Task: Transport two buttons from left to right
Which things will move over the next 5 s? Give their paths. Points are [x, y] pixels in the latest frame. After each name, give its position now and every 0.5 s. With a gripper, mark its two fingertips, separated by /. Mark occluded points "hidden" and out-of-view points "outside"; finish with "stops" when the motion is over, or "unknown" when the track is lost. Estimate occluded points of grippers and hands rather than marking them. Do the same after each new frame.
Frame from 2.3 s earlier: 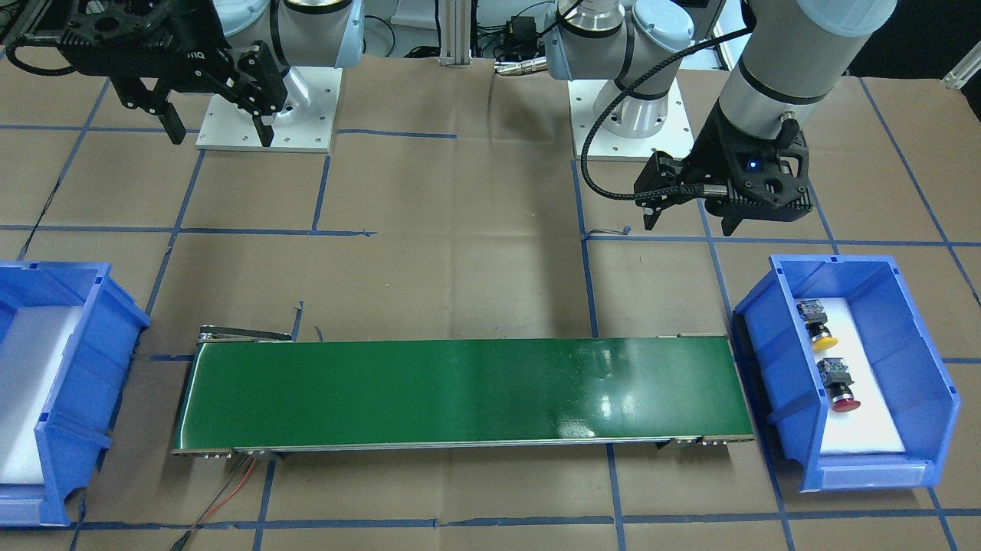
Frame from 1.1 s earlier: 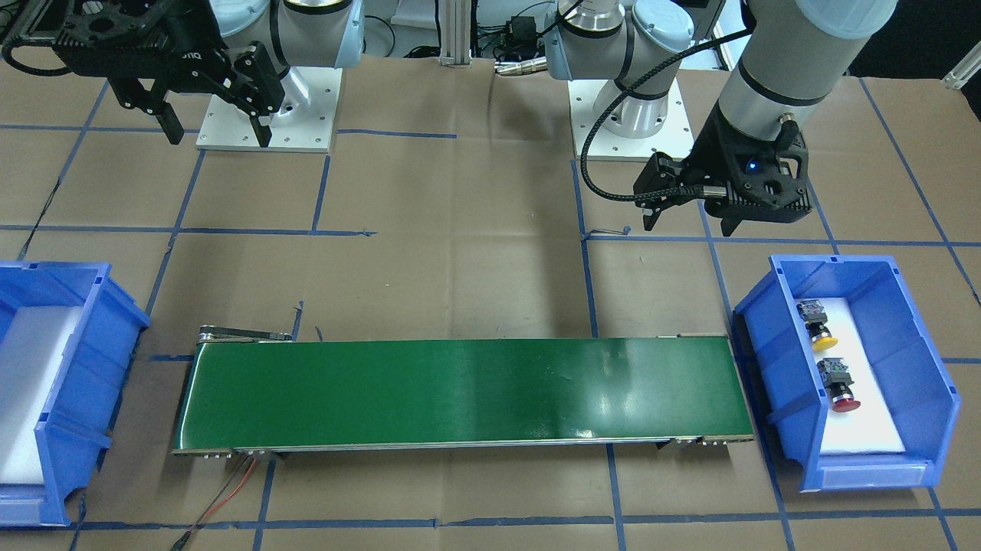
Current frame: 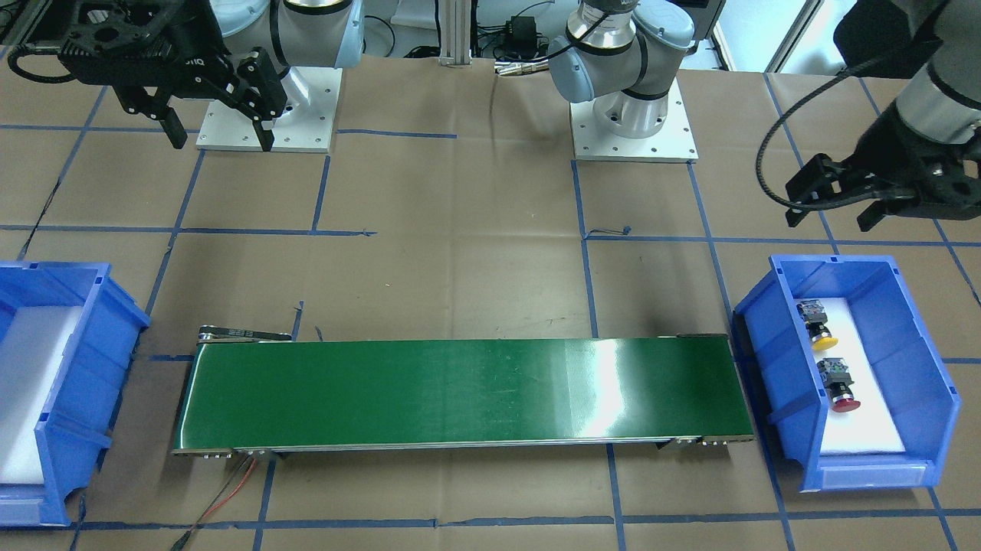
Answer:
yellow push button: [817, 323] [817, 323] [817, 323] [817, 323] [817, 323] [817, 323] [817, 323] [817, 323] [818, 323] [831, 321] [867, 284]
robot's left gripper: [855, 228]/[790, 223] [914, 228]/[857, 226] [903, 277]/[849, 276] [861, 305]/[809, 305] [842, 315]/[793, 314] [843, 320]/[793, 319] [838, 322]/[794, 321] [826, 324]/[796, 324] [821, 324]/[800, 323] [844, 317]/[821, 317] [888, 266]/[863, 265]

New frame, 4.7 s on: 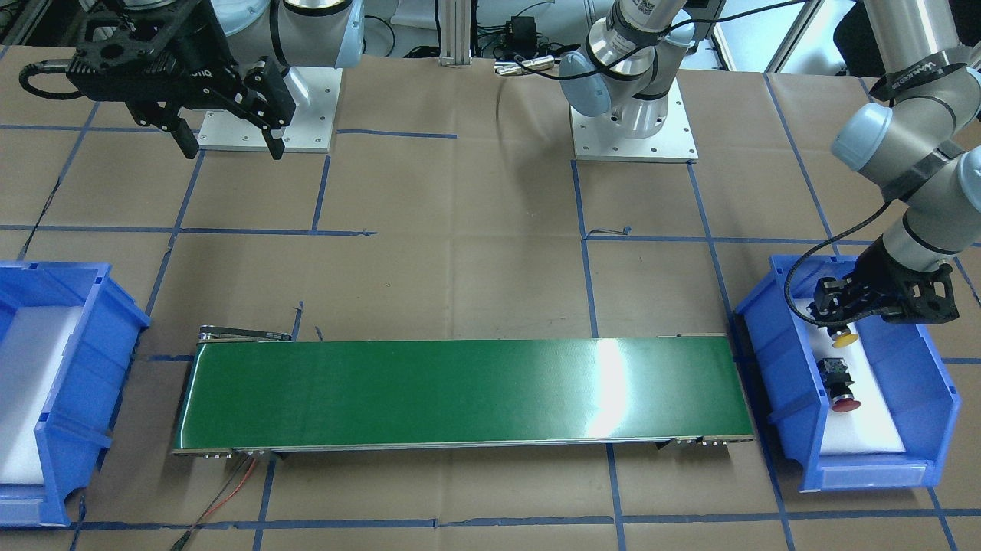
yellow push button: [835, 320] [882, 267] [857, 262] [782, 290] [720, 321] [685, 359] [659, 384] [649, 384] [636, 383] [624, 383] [610, 383]
robot's left gripper: [856, 305]/[833, 305] [900, 250]/[875, 248] [869, 252]/[840, 247] [775, 277]/[746, 274] [702, 343]/[674, 340] [683, 379]/[657, 375] [673, 378]/[647, 374] [707, 372]/[648, 367] [770, 329]/[697, 323] [910, 317]/[835, 312] outside/[915, 334]

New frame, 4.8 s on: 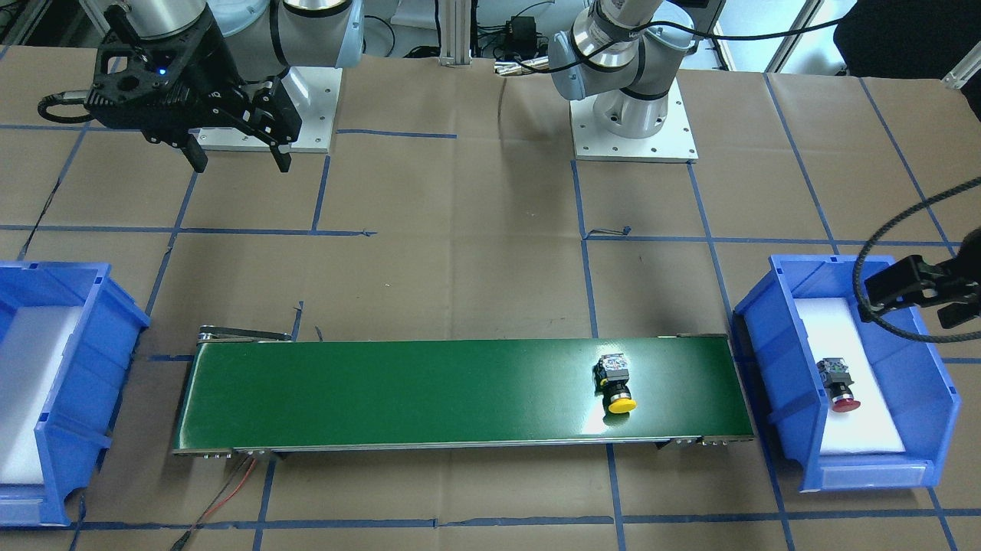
yellow push button: [616, 383] [599, 384] [583, 385] [566, 386] [550, 386] [535, 386] [522, 387] [510, 387] [497, 387] [482, 387] [469, 387]
red push button: [838, 384] [838, 384] [838, 384] [838, 384] [838, 384] [843, 383] [849, 382] [878, 367] [888, 352] [865, 335] [820, 334]
robot's left gripper: [966, 330]/[895, 324] [974, 348]/[909, 341] [931, 370]/[870, 364] [886, 382]/[829, 378] [865, 391]/[811, 387] [861, 391]/[811, 388] [857, 386]/[834, 386] [882, 377]/[857, 376] [930, 334]/[904, 333] [901, 327]/[873, 327] [803, 334]/[774, 336]

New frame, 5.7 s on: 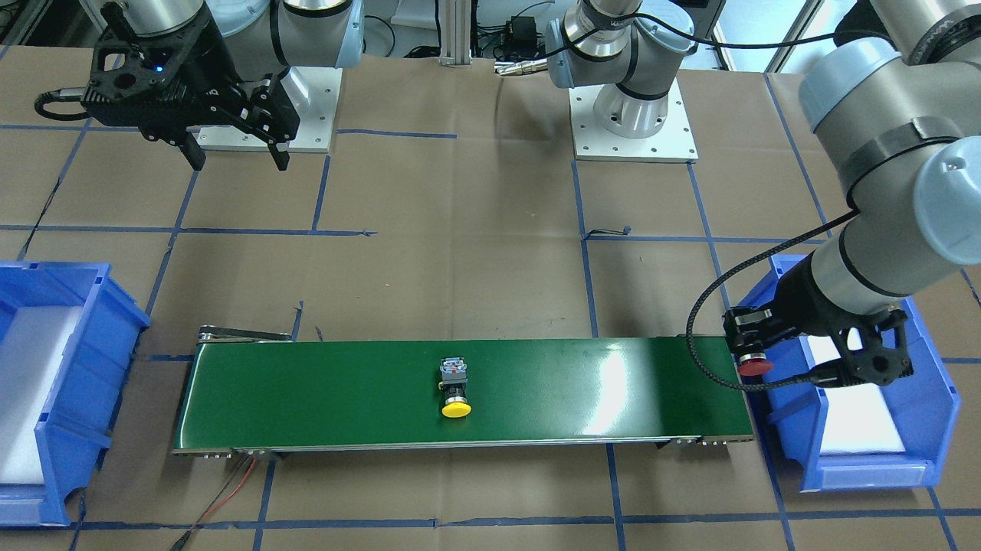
yellow push button: [454, 387] [436, 387] [422, 388] [408, 388] [394, 389] [381, 389] [368, 389] [355, 389] [344, 390] [334, 390] [325, 390]
red push button: [748, 344] [715, 374] [702, 377] [692, 376] [681, 375] [668, 375] [655, 375] [643, 375] [634, 375] [624, 375] [614, 375]
robot's left gripper: [749, 349]/[722, 353] [723, 374]/[698, 379] [710, 374]/[686, 378] [707, 372]/[682, 376] [747, 374]/[691, 384] [768, 335]/[705, 345] [741, 260]/[669, 262] [717, 228]/[646, 226] [721, 229]/[649, 226] [734, 231]/[662, 229] [734, 231]/[662, 230]
robot's right gripper: [282, 162]/[205, 161] [283, 163]/[206, 163] [283, 162]/[205, 162] [284, 164]/[207, 164] [289, 216]/[214, 216] [298, 299]/[226, 300] [315, 354]/[247, 356] [324, 373]/[260, 373] [346, 373]/[283, 372] [354, 381]/[293, 380] [351, 385]/[297, 383]

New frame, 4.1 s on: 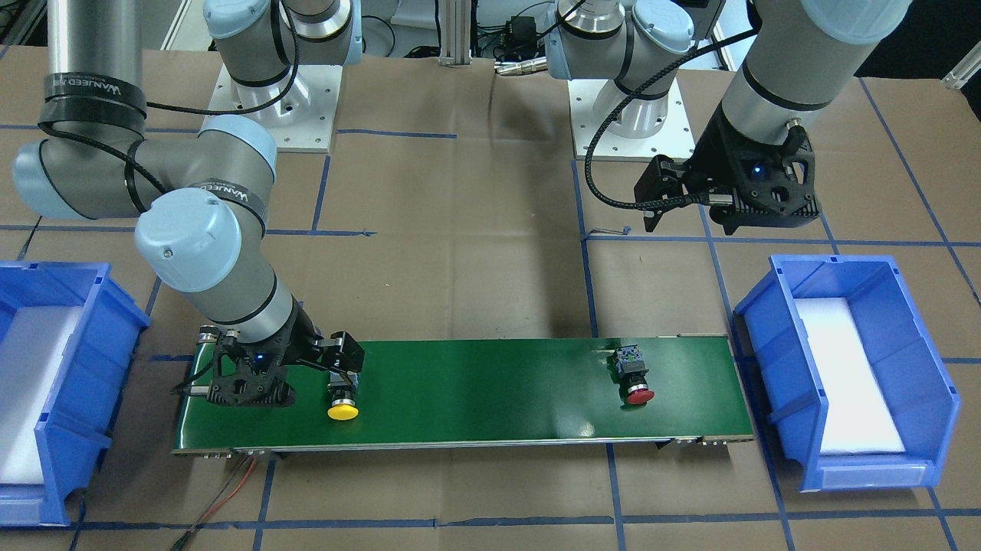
yellow push button: [342, 390] [332, 390] [323, 390] [244, 387] [144, 383] hidden hidden hidden [55, 340] stops
red push button: [632, 375] [622, 375] [613, 375] [600, 376] [587, 376] [576, 376] [565, 376] [551, 376] [537, 376] [521, 376] [506, 377]
robot's right gripper: [349, 375]/[287, 374] [355, 382]/[294, 380] [348, 385]/[300, 384] [316, 393]/[289, 393] [147, 378]/[112, 377] outside [18, 345]/outside [64, 338]/[39, 336] [71, 339]/[46, 337] [77, 340]/[23, 335] [6, 352]/outside

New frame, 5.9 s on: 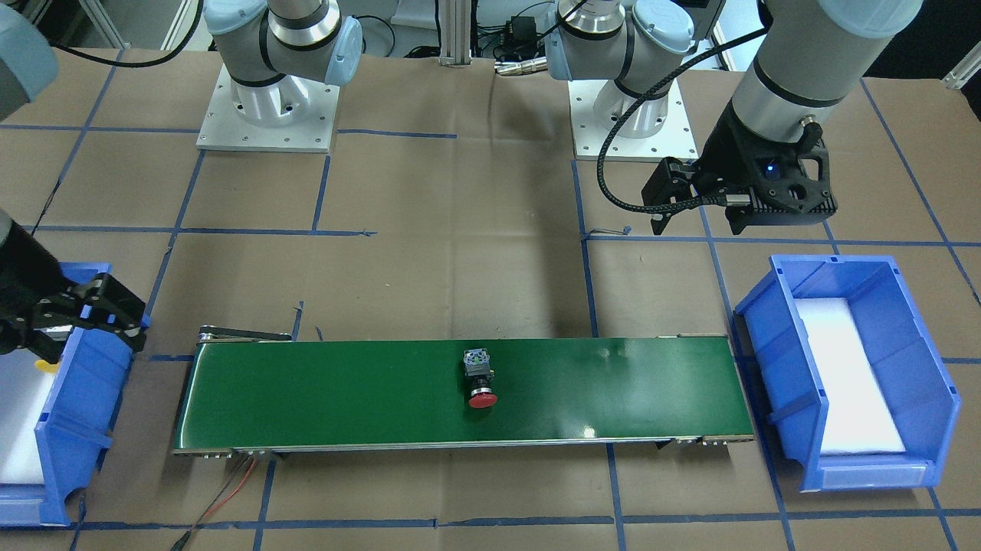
red push button: [480, 378] [467, 378] [455, 378] [443, 378] [429, 379] [415, 380] [397, 380] [378, 380] [362, 380] [346, 381] [329, 382]
robot's right gripper: [131, 342]/[52, 353] [214, 336]/[131, 342] [235, 337]/[153, 342] [238, 340]/[157, 344] [241, 338]/[161, 343] [244, 342]/[164, 347] [252, 354]/[176, 359] [280, 363]/[210, 368] [316, 365]/[250, 371] [324, 369]/[260, 375] [326, 371]/[263, 376]

